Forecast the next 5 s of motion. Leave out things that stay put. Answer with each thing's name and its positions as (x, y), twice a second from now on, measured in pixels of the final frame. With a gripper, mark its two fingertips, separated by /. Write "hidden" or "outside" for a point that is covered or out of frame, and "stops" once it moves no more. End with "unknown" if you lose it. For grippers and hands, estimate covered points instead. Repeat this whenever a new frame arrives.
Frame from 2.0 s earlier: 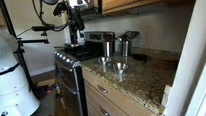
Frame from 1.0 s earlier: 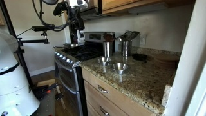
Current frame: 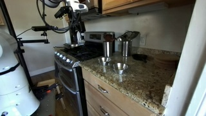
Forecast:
gripper: (83, 39)/(77, 40) (89, 44)/(82, 45) (95, 47)/(87, 48) (98, 49)/(90, 50) (101, 52)/(93, 52) (103, 55)/(95, 55) (104, 58)/(96, 58) stops

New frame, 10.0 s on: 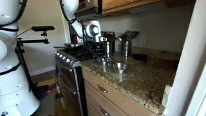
gripper: (104, 59)/(96, 59) (104, 59)/(96, 59) (104, 59)/(96, 59) (104, 59)/(96, 59) (104, 59)/(96, 59) (103, 59)/(97, 59) (100, 58)/(98, 58) (101, 57)/(100, 57) stops

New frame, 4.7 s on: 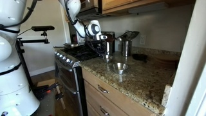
small steel bowl with cereal: (107, 59) (105, 59) (104, 59) (103, 59) stops
gripper: (103, 57)/(102, 58) (101, 58)/(100, 58) (100, 58)/(99, 58) (99, 58)/(98, 58) (98, 58)/(98, 58) (99, 56)/(98, 56) (99, 57)/(98, 57) (98, 57)/(94, 57) (99, 56)/(93, 57) (99, 58)/(94, 59) (99, 59)/(96, 60)

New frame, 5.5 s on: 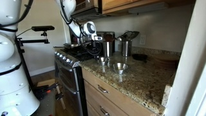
small steel bowl with cereal: (103, 61) (103, 62) (102, 62) (102, 62) (102, 62) (103, 61) (103, 61) (103, 61) (103, 60) (103, 58) (104, 57)
gripper: (98, 60)/(97, 60) (98, 60)/(97, 60) (100, 60)/(95, 60) (101, 58)/(95, 59) (101, 59)/(95, 60) (101, 61)/(96, 62) (100, 62)/(98, 62) (100, 61)/(99, 61) (100, 61)/(99, 61) (100, 58)/(99, 58) (101, 56)/(100, 56)

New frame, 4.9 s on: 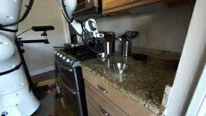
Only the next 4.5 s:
small steel bowl with cereal: (103, 57) (106, 55) (108, 54) (110, 55) (113, 56) (117, 55) (115, 56) (113, 55) (113, 54) (115, 54)
gripper: (100, 57)/(100, 57) (102, 54)/(102, 54) (105, 54)/(104, 54) (107, 55)/(107, 55) (110, 56)/(109, 56) (113, 55)/(112, 55) (111, 55)/(111, 55) (109, 54)/(109, 54) (110, 53)/(109, 53) (111, 53)/(110, 53)

